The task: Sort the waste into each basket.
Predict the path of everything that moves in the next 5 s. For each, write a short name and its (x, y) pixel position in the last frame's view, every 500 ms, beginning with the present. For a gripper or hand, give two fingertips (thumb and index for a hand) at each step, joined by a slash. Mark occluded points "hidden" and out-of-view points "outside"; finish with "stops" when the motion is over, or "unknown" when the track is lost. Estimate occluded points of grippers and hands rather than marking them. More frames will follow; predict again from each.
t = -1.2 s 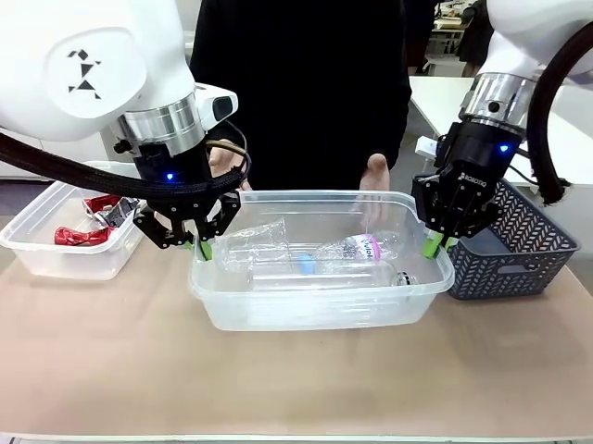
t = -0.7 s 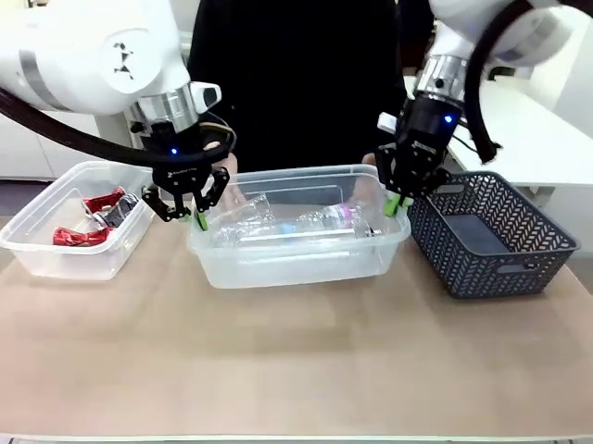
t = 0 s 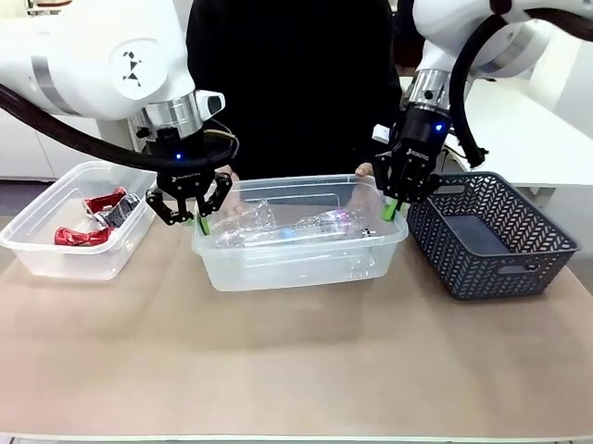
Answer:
clear plastic bin of bottles: (300, 232) (300, 232) (299, 232) (298, 232) (298, 232) (297, 227) (295, 215) (284, 207) (233, 217) (192, 226) (191, 227)
hand on the left: (221, 170)/(232, 216) (221, 169)/(232, 216) (218, 173)/(232, 215) (215, 180)/(232, 215) (214, 181)/(233, 215) (212, 180)/(230, 211) (206, 179)/(224, 202) (201, 177)/(217, 193) (202, 171)/(206, 184) (203, 166)/(197, 178) outside
hand on the right: (361, 171)/(353, 215) (361, 170)/(353, 214) (363, 172)/(353, 214) (365, 174)/(352, 215) (361, 175)/(351, 215) (364, 173)/(354, 213) (370, 170)/(359, 210) (371, 168)/(360, 206) (350, 177)/(342, 198) (339, 188)/(336, 196) (366, 204)/(370, 214)
robot's left gripper: (206, 231)/(203, 232) (205, 231)/(202, 231) (228, 219)/(182, 229) (229, 198)/(184, 210) (233, 192)/(181, 209) (233, 190)/(182, 207) (225, 169)/(167, 184) (163, 171)/(94, 196) (171, 165)/(102, 190) (73, 116)/(58, 188) (41, 111)/(40, 190)
robot's right gripper: (392, 219)/(388, 218) (392, 219)/(388, 218) (414, 213)/(376, 197) (417, 190)/(382, 167) (411, 194)/(376, 173) (413, 191)/(378, 170) (436, 190)/(404, 161) (568, 178)/(566, 121) (541, 195)/(530, 142) outside outside

